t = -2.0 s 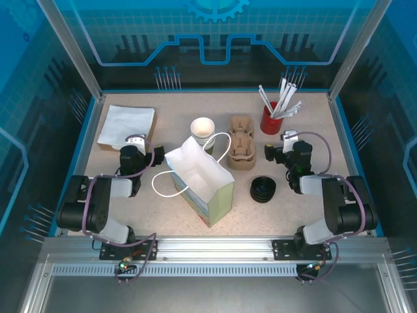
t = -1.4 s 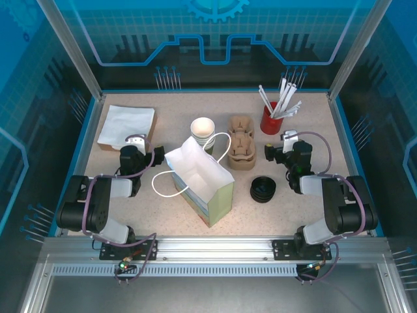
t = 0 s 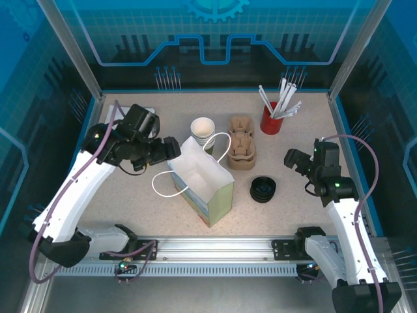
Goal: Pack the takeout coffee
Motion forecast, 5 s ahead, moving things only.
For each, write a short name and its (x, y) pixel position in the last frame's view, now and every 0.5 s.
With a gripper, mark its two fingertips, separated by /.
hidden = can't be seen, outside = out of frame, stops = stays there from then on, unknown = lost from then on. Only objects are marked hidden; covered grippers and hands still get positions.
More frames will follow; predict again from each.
green and white paper bag: (201, 181) (202, 181) (200, 174) (181, 160) (174, 144) (171, 128) (169, 128) (169, 128) (169, 128) (169, 128) (166, 126)
robot's left gripper: (152, 161)/(175, 153) (164, 160)/(172, 157) (164, 155)/(165, 154) (147, 140)/(147, 140) (143, 115)/(143, 115) (139, 101)/(143, 101) (129, 96)/(150, 91) (114, 99)/(139, 91) (142, 134)/(164, 128) (177, 157)/(196, 153) (173, 147)/(193, 143)
robot's right gripper: (292, 155)/(315, 165) (292, 157)/(316, 167) (292, 158)/(315, 168) (292, 159)/(315, 169) (291, 161)/(315, 171) (291, 163)/(315, 173) (292, 163)/(315, 173) (290, 162)/(314, 172) (286, 151)/(309, 160) (273, 147)/(295, 154) (261, 142)/(282, 147)

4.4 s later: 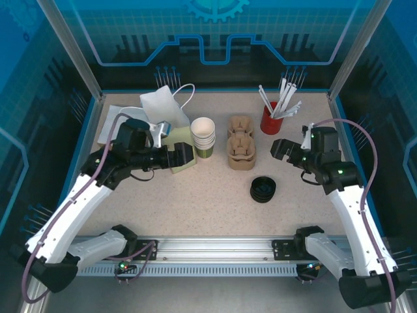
green paper cup: (203, 131) (203, 131) (203, 131) (203, 131) (203, 131) (201, 131) (200, 132) (199, 131) (201, 125) (205, 111) (216, 117)
robot's left gripper: (175, 157)/(194, 153) (176, 149)/(196, 145) (160, 142)/(180, 136) (158, 160)/(177, 155) (161, 172)/(178, 165) (161, 172)/(178, 164) (161, 172)/(178, 164) (161, 172)/(178, 164) (161, 172)/(178, 164) (161, 169)/(178, 162) (162, 167)/(178, 159)
robot's right gripper: (275, 147)/(297, 155) (263, 142)/(285, 148) (248, 135)/(266, 139) (219, 127)/(232, 129) (209, 122)/(220, 125) (209, 127)/(214, 128) (211, 127)/(213, 128) (210, 127)/(211, 127) (213, 122)/(213, 122) (218, 106)/(218, 106) (232, 114)/(233, 114)

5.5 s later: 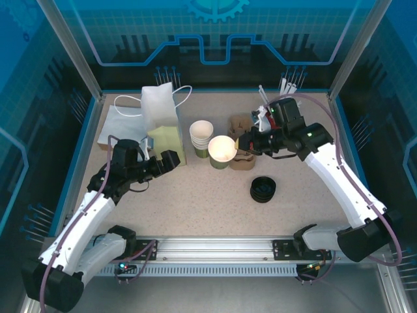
green paper cup: (222, 152) (216, 169) (214, 175) (216, 179) stops
black plastic lid: (263, 186) (263, 186) (263, 186) (263, 186) (263, 186) (263, 186) (263, 186) (263, 186) (263, 186) (264, 181) (262, 168)
robot's left gripper: (163, 167)/(179, 159) (163, 167)/(179, 159) (163, 167)/(179, 159) (163, 167)/(179, 159) (164, 168)/(180, 160) (175, 171)/(191, 164) (181, 170)/(197, 164) (182, 170)/(198, 164) (182, 171)/(199, 164) (182, 171)/(199, 164) (181, 161)/(196, 156)
robot's right gripper: (237, 146)/(237, 147) (229, 163)/(229, 163) (226, 168)/(227, 168) (226, 172)/(228, 172) (230, 172)/(238, 174) (263, 165)/(278, 168) (271, 179)/(286, 182) (271, 182)/(282, 184) (272, 185)/(278, 186) (274, 184)/(277, 184) (272, 177)/(275, 177)

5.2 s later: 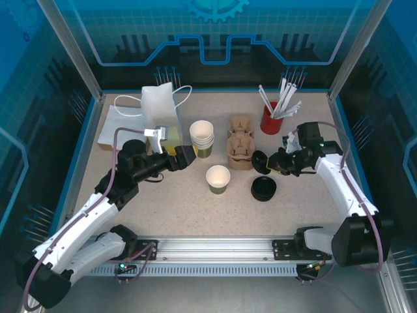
black plastic lid: (261, 162) (255, 146) (251, 142) (247, 142) (246, 142) (244, 142) stops
robot's left gripper: (182, 148)/(197, 148) (197, 130)/(209, 149) (230, 130)/(235, 158) (240, 128)/(244, 156) (242, 127)/(246, 153) (242, 130)/(245, 154) (241, 134)/(243, 157) (241, 136)/(243, 159) stops
robot's right gripper: (267, 166)/(270, 168) (258, 149)/(260, 151) (253, 147)/(254, 150) (249, 148)/(250, 150) (247, 147)/(248, 150) (245, 149)/(246, 151) (245, 150)/(247, 155) stops

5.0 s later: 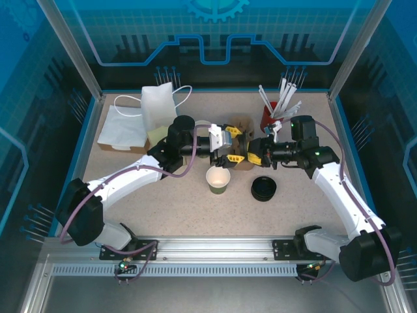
black plastic lid: (244, 145) (237, 154) (221, 167) (217, 172) (217, 175) stops
robot's left gripper: (242, 137)/(244, 157) (237, 144)/(239, 163) (219, 156)/(220, 175) (215, 166)/(214, 184) (217, 167)/(214, 184) (218, 167)/(215, 184) (218, 167)/(215, 186) (220, 164)/(217, 186) (212, 152)/(216, 177) (188, 171)/(206, 181) (194, 181)/(207, 176)
robot's right gripper: (243, 151)/(245, 155) (243, 152)/(248, 159) (250, 155)/(260, 162) (260, 160)/(272, 167) (269, 165)/(280, 173) (269, 166)/(280, 174) (269, 166)/(280, 174) (268, 166)/(279, 174) (264, 168)/(275, 175) (241, 176)/(254, 177) (228, 175)/(240, 174)

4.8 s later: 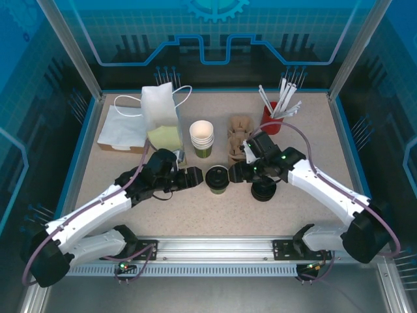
robot's left gripper: (188, 181)/(202, 177) (197, 182)/(206, 178) (198, 185)/(207, 181) (200, 183)/(209, 179) (199, 182)/(209, 178) (196, 180)/(207, 176) (194, 181)/(205, 177) (193, 181)/(205, 176) (198, 177)/(210, 170) (199, 179)/(210, 173) (200, 179)/(209, 174)
robot's right gripper: (231, 177)/(243, 177) (226, 172)/(237, 172) (225, 171)/(234, 172) (226, 169)/(236, 169) (226, 169)/(235, 169) (223, 170)/(232, 171) (222, 170)/(230, 171) (220, 168)/(229, 169) (224, 170)/(234, 170) (224, 173)/(233, 173) (224, 174)/(233, 175)

